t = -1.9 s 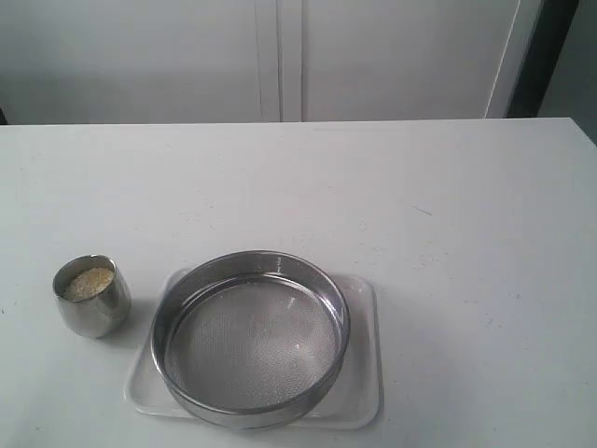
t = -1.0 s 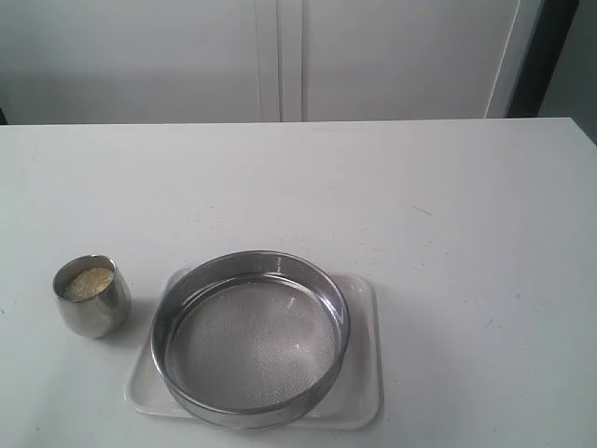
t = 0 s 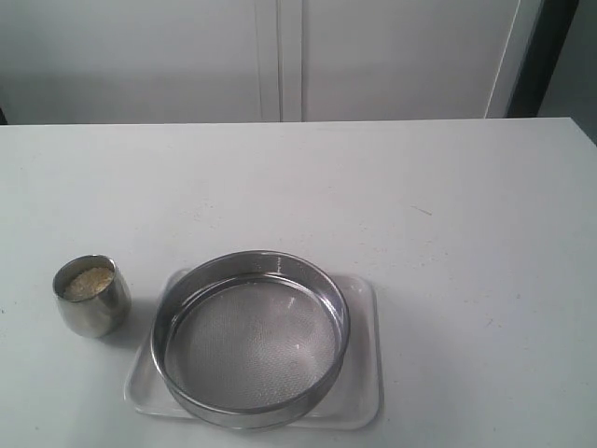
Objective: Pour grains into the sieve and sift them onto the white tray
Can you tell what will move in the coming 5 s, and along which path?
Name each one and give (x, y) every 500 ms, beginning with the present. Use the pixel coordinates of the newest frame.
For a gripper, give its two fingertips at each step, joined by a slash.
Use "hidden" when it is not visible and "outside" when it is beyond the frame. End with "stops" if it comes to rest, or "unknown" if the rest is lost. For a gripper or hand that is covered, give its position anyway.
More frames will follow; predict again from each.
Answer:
robot's left gripper: outside outside outside/(0, 207) (4, 225)/(79, 223) (29, 224)/(101, 225) (51, 248)/(118, 250) (71, 238)/(134, 243) (89, 258)/(152, 267) (87, 258)/(150, 264) (62, 250)/(131, 256) (63, 264)/(131, 270)

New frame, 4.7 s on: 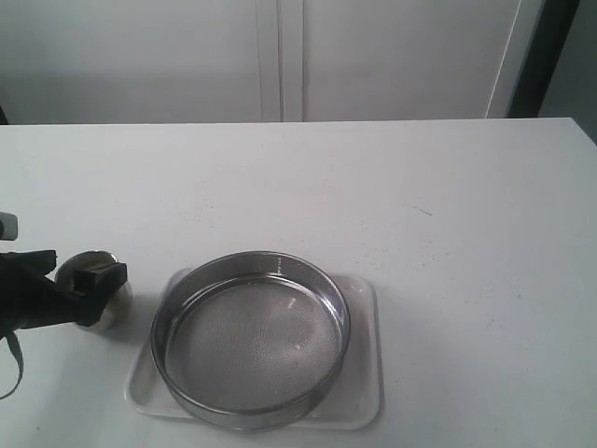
small steel cup: (93, 291) (92, 290) (92, 289) (89, 277) (85, 261) (82, 245) (70, 233) (63, 223) (64, 206) (70, 189) (106, 200)
robot's left gripper: (59, 258)/(129, 262) (66, 270)/(134, 277) (69, 278)/(136, 284) (79, 283)/(133, 288) (87, 278)/(140, 290) (80, 234)/(136, 251) (71, 220)/(128, 243) (67, 210)/(124, 235) (73, 197)/(129, 230) (75, 174)/(130, 208) (105, 198)/(159, 243)

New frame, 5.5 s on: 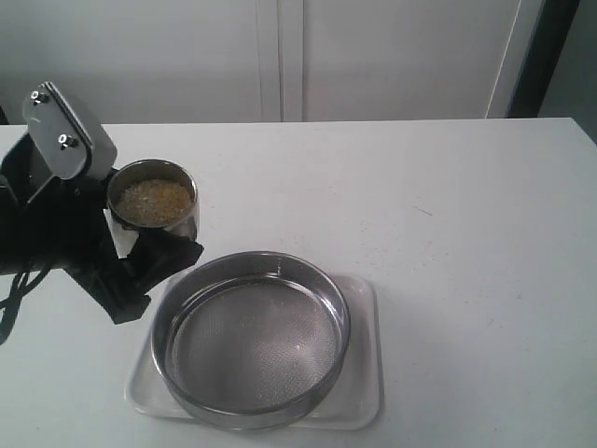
small steel cup: (153, 210) (171, 222) (189, 233) (200, 241) (201, 245) (200, 248) (200, 255) stops
robot's left gripper: (154, 197)/(204, 252) (181, 205)/(230, 264) (185, 211)/(227, 277) (203, 209)/(233, 290) (205, 201)/(224, 289) (212, 200)/(217, 291) (219, 206)/(212, 296) (222, 211)/(209, 299) (216, 214)/(196, 296) (216, 210)/(197, 289) (217, 206)/(196, 283)

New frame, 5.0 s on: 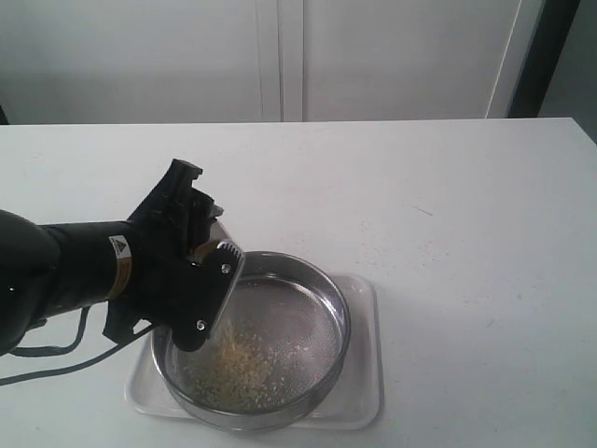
small steel cup: (199, 257) (203, 258) (203, 259) (206, 253) (210, 245) (215, 238) (226, 232) (238, 226) (233, 221) (216, 199) hidden
robot's left gripper: (219, 208)/(197, 284) (226, 209)/(201, 283) (230, 215)/(197, 285) (227, 211)/(190, 277) (251, 208)/(204, 264) (256, 212)/(193, 252) (262, 201)/(197, 238) (284, 198)/(219, 238) (274, 192)/(211, 234) (230, 166)/(183, 228) (133, 94)/(175, 178)

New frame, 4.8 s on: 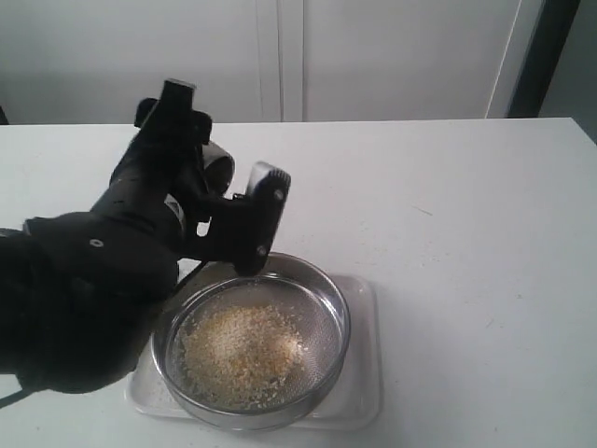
small steel cup: (191, 172) hidden (95, 80) (36, 70) (38, 72) (42, 81) (55, 102) (78, 125) (98, 172) (116, 215) (123, 228)
robot's left gripper: (190, 118)/(184, 202) (84, 73)/(161, 134) (64, 80)/(144, 107) (12, 73)/(89, 89) (16, 73)/(93, 90) (17, 82)/(92, 105) (38, 89)/(111, 105) (64, 110)/(130, 113) (85, 172)/(145, 170) (104, 216)/(159, 213) (113, 229)/(166, 229)

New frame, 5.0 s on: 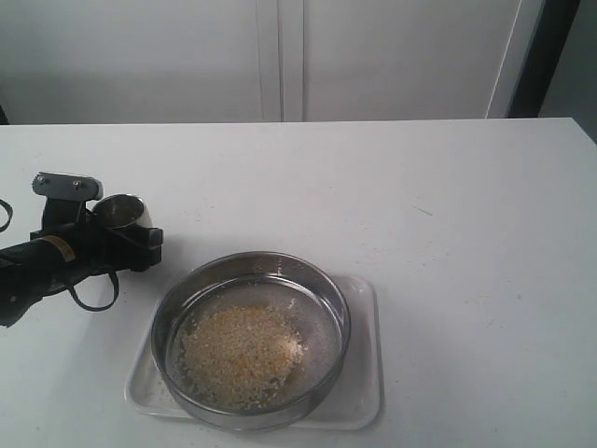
robot's left gripper: (113, 229)/(166, 229) (108, 224)/(173, 232) (95, 198)/(165, 207) (60, 131)/(140, 142) (53, 156)/(57, 157) outside outside outside outside outside outside

